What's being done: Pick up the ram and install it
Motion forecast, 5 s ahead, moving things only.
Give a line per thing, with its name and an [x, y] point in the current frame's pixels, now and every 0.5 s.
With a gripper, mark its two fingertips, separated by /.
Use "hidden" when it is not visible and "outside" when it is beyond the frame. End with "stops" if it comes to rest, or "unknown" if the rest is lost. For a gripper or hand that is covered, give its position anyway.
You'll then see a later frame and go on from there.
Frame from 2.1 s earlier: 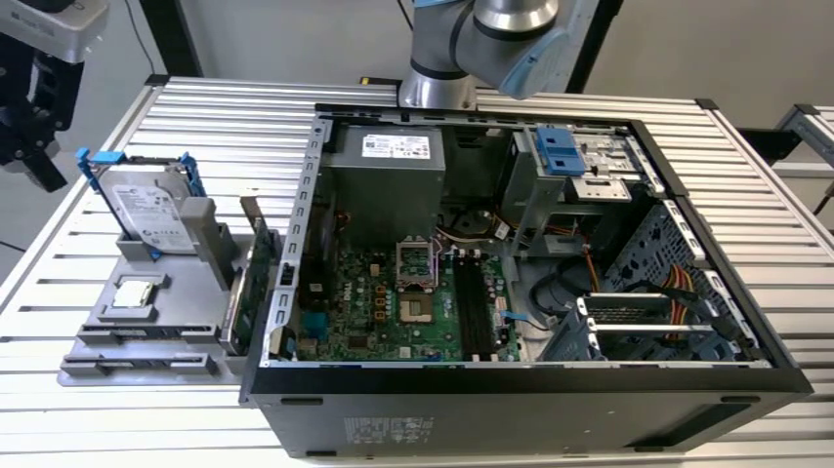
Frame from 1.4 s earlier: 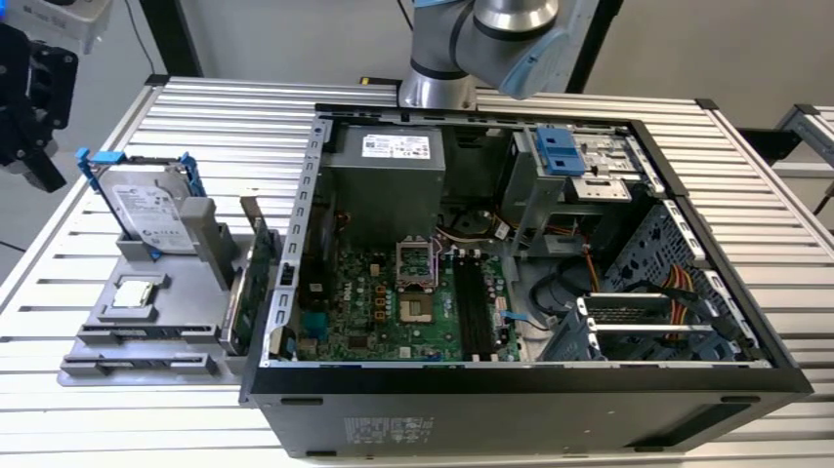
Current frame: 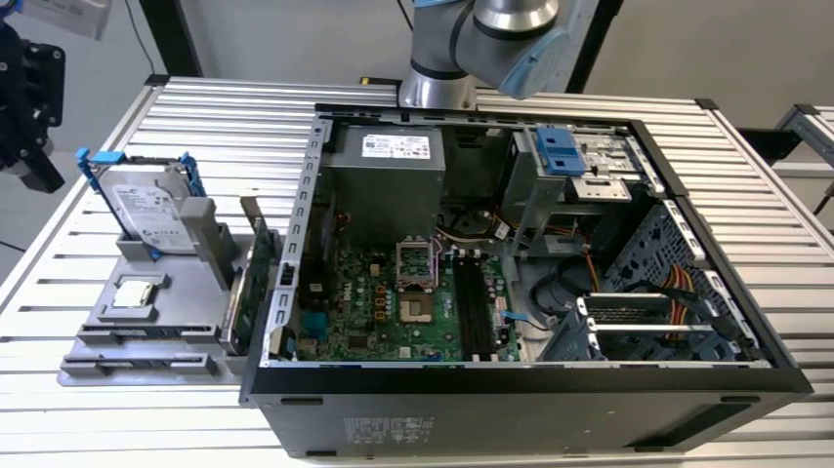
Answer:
gripper: [48, 184]/[48, 184] [49, 185]/[49, 185] [56, 186]/[56, 186] [59, 186]/[59, 186] [67, 188]/[67, 188] [78, 190]/[78, 190] [79, 191]/[79, 191] [93, 143]/[44, 220] [93, 144]/[44, 220] [90, 152]/[40, 232] [89, 165]/[38, 248]

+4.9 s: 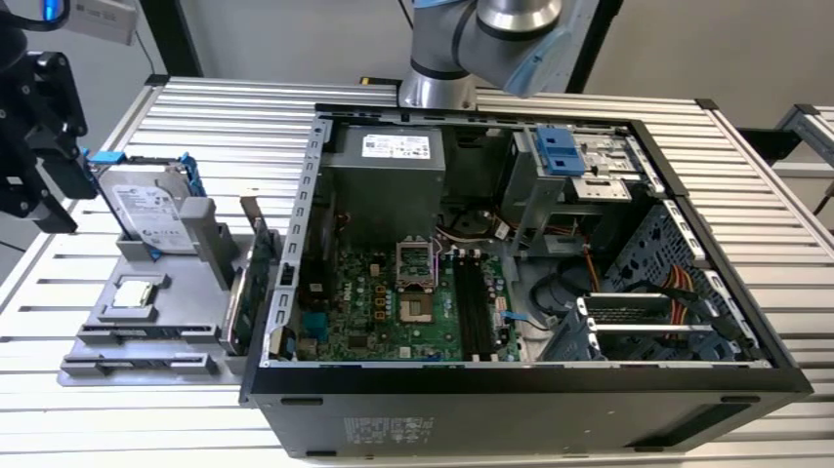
gripper: [89, 163]/[38, 246] [92, 171]/[42, 255] [94, 173]/[46, 257] [95, 173]/[47, 257] [96, 176]/[49, 260] [97, 177]/[50, 261] [97, 177]/[50, 261] [97, 177]/[51, 261] [98, 178]/[51, 262] [100, 182]/[54, 265] [105, 190]/[62, 273]

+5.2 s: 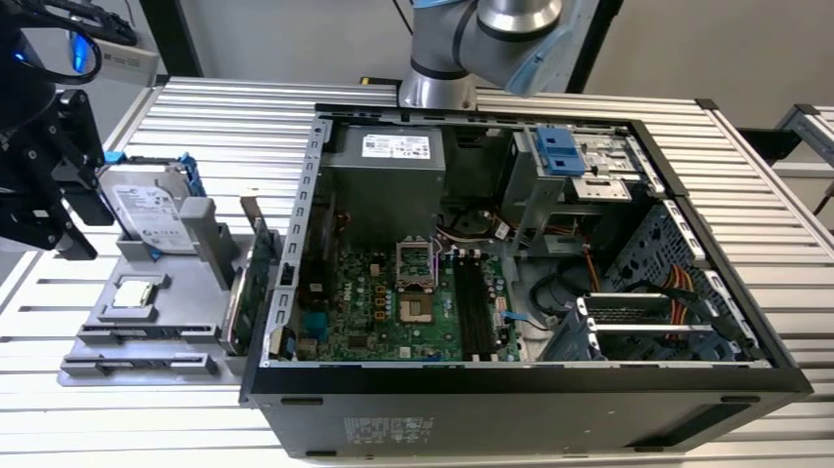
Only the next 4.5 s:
gripper: [105, 190]/[62, 273] [106, 190]/[62, 274] [108, 195]/[69, 278] [109, 203]/[74, 287] [106, 213]/[72, 301] [103, 223]/[67, 313] [104, 226]/[69, 316] [106, 228]/[71, 318] stops

